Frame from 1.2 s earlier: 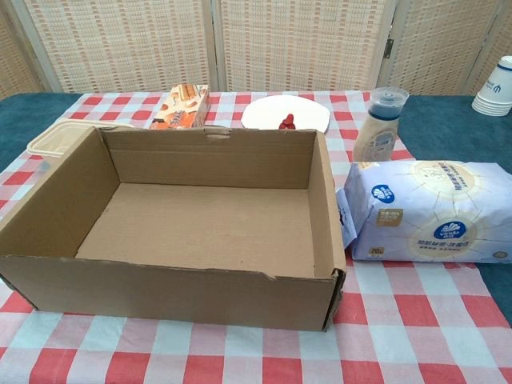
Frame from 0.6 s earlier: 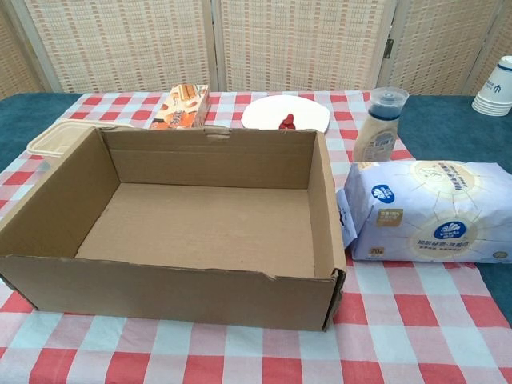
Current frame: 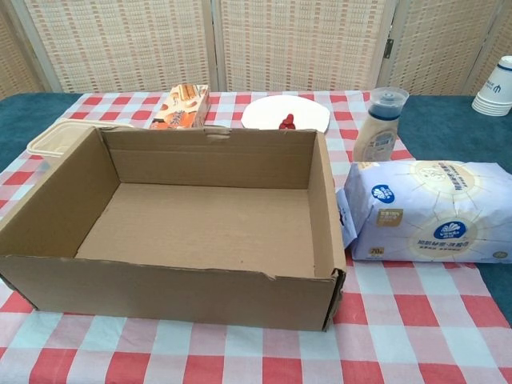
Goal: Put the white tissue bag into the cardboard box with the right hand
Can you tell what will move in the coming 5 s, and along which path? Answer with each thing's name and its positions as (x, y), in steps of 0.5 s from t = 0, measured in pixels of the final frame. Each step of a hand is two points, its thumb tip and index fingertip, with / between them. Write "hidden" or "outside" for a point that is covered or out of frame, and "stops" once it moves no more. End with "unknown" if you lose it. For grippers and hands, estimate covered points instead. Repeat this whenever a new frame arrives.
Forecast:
white and lavender tissue bag: (435, 211) (435, 211) (435, 211) (433, 213) (436, 204) (441, 191) (417, 82) (289, 104) (200, 145) (191, 186) (198, 206)
right robot hand: outside (490, 218)/(444, 123) (460, 226)/(411, 136) (444, 232)/(395, 147) (448, 220)/(405, 145) (456, 203)/(421, 141) (438, 96)/(399, 24) (296, 118)/(261, 41) (200, 158)/(171, 84) (190, 169)/(149, 86) outside

